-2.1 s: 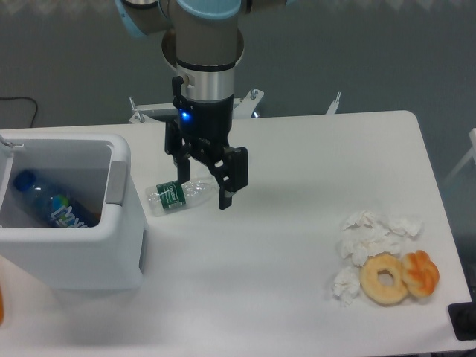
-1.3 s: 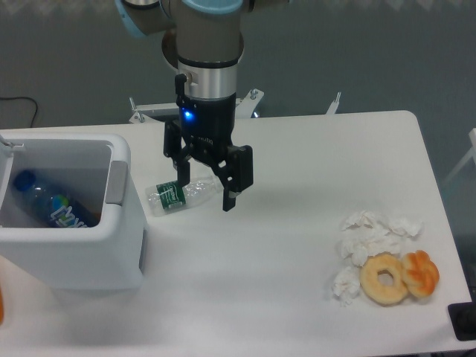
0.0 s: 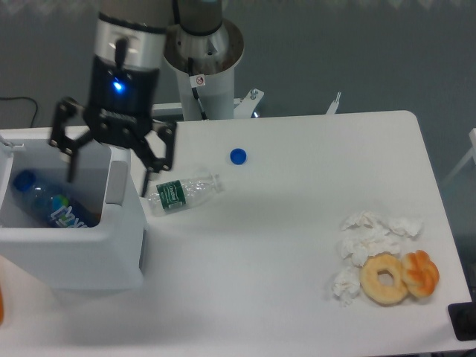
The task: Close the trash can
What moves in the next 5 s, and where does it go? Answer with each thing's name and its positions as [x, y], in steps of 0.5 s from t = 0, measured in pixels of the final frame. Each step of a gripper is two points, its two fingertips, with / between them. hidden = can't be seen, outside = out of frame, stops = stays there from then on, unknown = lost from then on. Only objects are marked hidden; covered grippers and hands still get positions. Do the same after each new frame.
white trash can lid: hidden hidden hidden hidden hidden hidden hidden hidden [1, 149] [6, 155] [18, 166]
gripper: [142, 194]/[76, 182] [46, 158]/outside outside outside outside outside outside outside outside outside outside

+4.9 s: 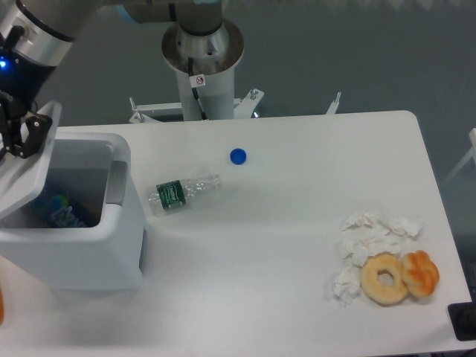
white trash can lid: [16, 165] [31, 173] [42, 181] stops
gripper: outside [25, 178]/outside [60, 187]/[6, 154] [69, 191]/[15, 159] [73, 190]/[19, 159] [73, 188]/[20, 157] [74, 187]/[21, 156] [75, 188]/[22, 157] [78, 186]/[24, 155] [125, 177]/[68, 147] [206, 178]/[151, 161]

